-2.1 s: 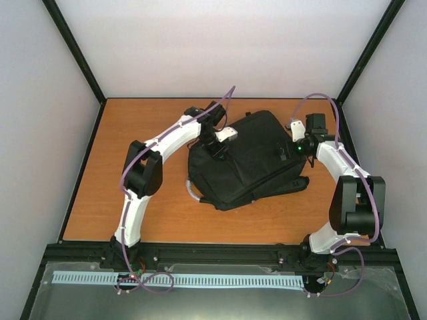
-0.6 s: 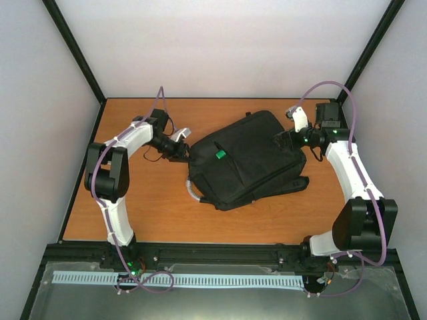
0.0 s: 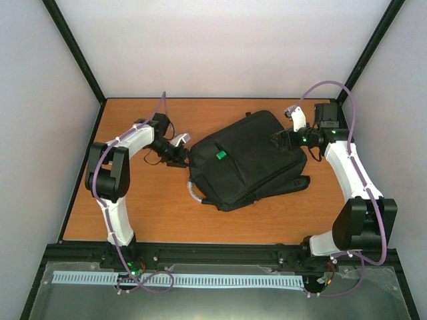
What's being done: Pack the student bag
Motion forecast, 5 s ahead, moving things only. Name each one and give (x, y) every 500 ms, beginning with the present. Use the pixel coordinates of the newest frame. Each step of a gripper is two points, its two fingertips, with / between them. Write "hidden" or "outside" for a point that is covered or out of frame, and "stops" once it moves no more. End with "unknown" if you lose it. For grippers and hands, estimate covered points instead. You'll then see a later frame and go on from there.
black backpack: (247, 162) (252, 162) (255, 150) (257, 154) (257, 155) (256, 160) (253, 163) (251, 163) (251, 163) (250, 163) (243, 164)
green-capped marker: (222, 155) (227, 156) (241, 135) hidden hidden hidden hidden hidden hidden hidden hidden
robot's left gripper: (187, 167)/(194, 166) (202, 167)/(203, 167) (213, 141)/(213, 141) (214, 146)/(214, 146) (213, 146)/(214, 146) (210, 155)/(211, 155) (201, 170)/(206, 172) (187, 158)/(196, 160) (195, 152)/(202, 151) (201, 160)/(205, 159) (198, 179)/(203, 181)
robot's right gripper: (269, 139)/(287, 131) (266, 141)/(284, 133) (269, 123)/(289, 112) (248, 137)/(265, 123) (247, 138)/(266, 123) (240, 144)/(256, 128) (251, 145)/(270, 133) (283, 160)/(306, 154) (289, 166)/(307, 161) (285, 170)/(299, 167) (270, 157)/(284, 152)

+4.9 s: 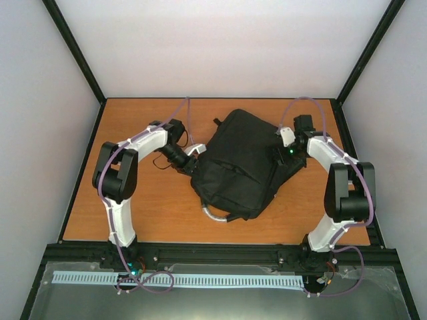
black backpack: (244, 164) (238, 161) (238, 161) (238, 162) (254, 165) (255, 165) (255, 165) (257, 167) stops
robot's left gripper: (198, 177)/(203, 178) (190, 180)/(198, 185) (176, 142)/(193, 142) (197, 155)/(204, 152) (214, 181)/(221, 184) (208, 168)/(216, 169) (214, 176)/(220, 176) (217, 177)/(219, 177) stops
robot's right gripper: (273, 159)/(286, 155) (248, 142)/(263, 133) (241, 139)/(252, 128) (233, 172)/(240, 161) (254, 172)/(262, 163) (246, 184)/(249, 175) (241, 192)/(243, 177) (237, 192)/(237, 190) (241, 194)/(241, 194) (239, 192)/(241, 185) (244, 196)/(245, 189)

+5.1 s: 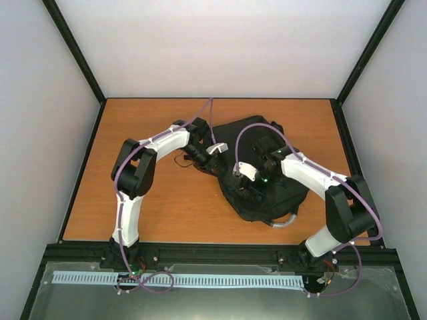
robot's right gripper: (244, 199)/(248, 186) (234, 191)/(242, 182) (224, 188)/(227, 182) (241, 186)/(247, 178) (241, 193)/(249, 179) (231, 193)/(234, 186) (228, 191)/(230, 187) (228, 190)/(230, 186) (226, 184)/(228, 181) (234, 188)/(239, 184) (238, 187)/(245, 182)

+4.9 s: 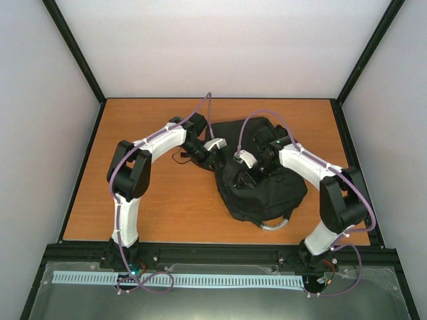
robot's right gripper: (238, 187)/(244, 182) (233, 189)/(238, 185) (227, 186)/(230, 184) (231, 185)/(233, 184) (227, 184)/(231, 182) (228, 182)/(228, 182) (239, 179)/(240, 179) (261, 170)/(262, 170) (285, 165)/(285, 165) (292, 164)/(292, 164) (293, 164)/(297, 164)

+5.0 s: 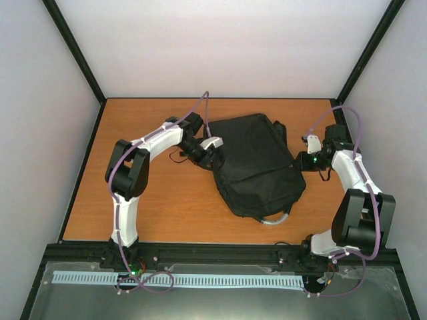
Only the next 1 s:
robot's left gripper: (213, 169)/(217, 171) (182, 153)/(198, 160) (133, 118)/(158, 117)
robot's right gripper: (294, 164)/(298, 164) (294, 134)/(314, 132) (282, 120)/(306, 113)

